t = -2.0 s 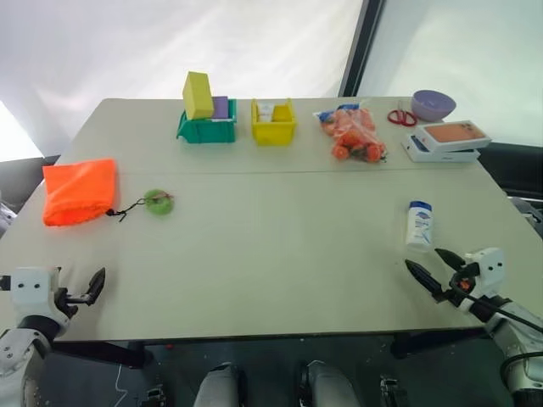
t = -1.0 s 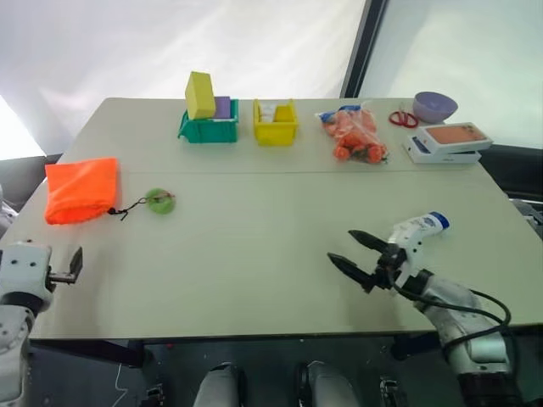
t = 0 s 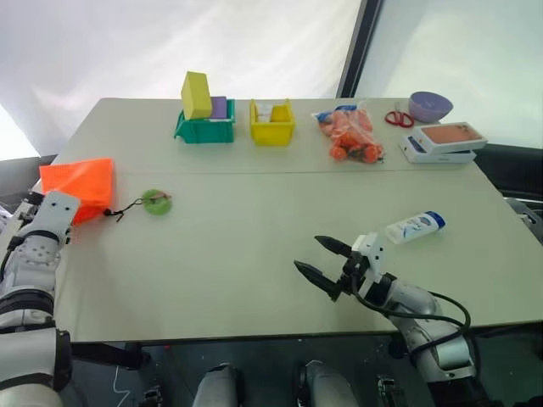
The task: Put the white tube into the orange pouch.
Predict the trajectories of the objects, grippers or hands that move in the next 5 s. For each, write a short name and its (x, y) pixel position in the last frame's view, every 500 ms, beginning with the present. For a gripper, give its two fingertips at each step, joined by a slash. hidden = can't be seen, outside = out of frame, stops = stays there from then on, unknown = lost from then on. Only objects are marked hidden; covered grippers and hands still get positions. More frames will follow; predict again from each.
white tube with blue cap: (416, 228) (416, 228) (416, 228) (412, 226) hidden (411, 225) (409, 223) (407, 221) (406, 219) (365, 223) (291, 242)
orange drawstring pouch: (77, 192) (83, 187) (154, 200) (231, 216) (224, 238) (224, 238) (225, 238) (225, 238) (226, 238) (224, 238) (217, 236)
green ring on drawstring: (158, 202) (158, 202) hidden (249, 199) (250, 201) (246, 201) stops
left gripper: (75, 215)/(56, 210) (87, 209)/(80, 207) (187, 184)/(182, 181) (247, 202)/(242, 198) (235, 258)/(231, 256) (256, 253)/(253, 251) (259, 252)/(256, 249) (262, 250)/(258, 247) (263, 249)/(260, 247) (250, 249)/(247, 246) (227, 247)/(224, 245)
right gripper: (294, 261)/(315, 237) (299, 254)/(321, 230) (300, 249)/(322, 226) (318, 237)/(342, 218) (370, 214)/(401, 205) (399, 221)/(426, 217) (393, 222)/(424, 220) (388, 223)/(422, 223) (392, 224)/(415, 225) (363, 237)/(377, 231) (301, 265)/(314, 246)

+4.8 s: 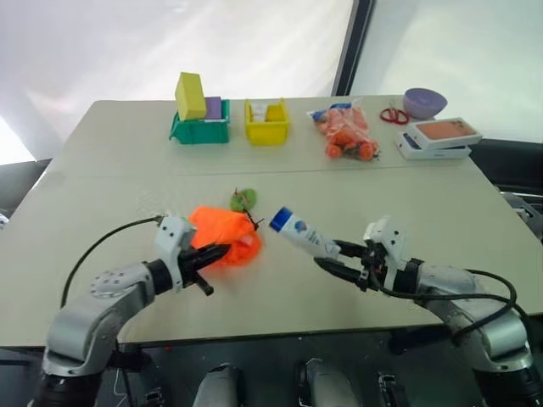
white tube with blue cap: (305, 235) (270, 252) (251, 259) hidden hidden (202, 253) (194, 259) (196, 258) (202, 256) hidden hidden
orange drawstring pouch: (221, 237) (212, 236) (207, 236) (208, 239) (209, 245) (200, 251) (190, 259) (192, 258) (197, 254) (196, 257) (195, 261)
green ring on drawstring: (244, 200) (246, 205) (247, 208) (246, 208) (245, 208) (242, 215) (238, 232) (254, 230) (277, 222) (281, 217) (281, 215)
left gripper: (230, 248)/(227, 245) (222, 247)/(219, 244) (222, 248)/(220, 246) (240, 261)/(237, 258) (241, 273)/(239, 269) (199, 288)/(196, 286) (176, 296)/(165, 285) (184, 277)/(170, 263) (197, 252)/(183, 237) (218, 259)/(207, 240) (239, 262)/(231, 240)
right gripper: (314, 259)/(327, 241) (283, 275)/(295, 254) (260, 277)/(271, 255) (239, 264)/(245, 247) (223, 259)/(227, 242) (236, 274)/(247, 241) (236, 244)/(256, 220) (258, 228)/(272, 215) (287, 219)/(291, 215) (292, 214)/(295, 211) (292, 212)/(296, 209)

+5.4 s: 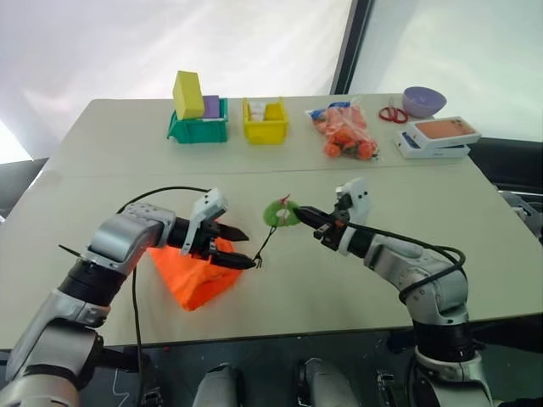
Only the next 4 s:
green ring on drawstring: (282, 214) (279, 214) (278, 214) (277, 214) (277, 214) (277, 214) (277, 214) (287, 217) (301, 221)
left gripper: (255, 265)/(249, 239) (253, 271)/(251, 252) (251, 274)/(252, 265) (250, 280)/(251, 264) (254, 283)/(254, 260) (256, 282)/(256, 261) (255, 275)/(255, 267) (243, 271)/(240, 257) (229, 267)/(222, 243)
right gripper: (293, 211)/(296, 208) (290, 211)/(294, 208) (289, 211)/(292, 209) (288, 211)/(292, 208) (288, 211)/(292, 208) (288, 211)/(292, 208) (288, 211)/(292, 208) (296, 209)/(306, 204) (305, 206)/(324, 199)

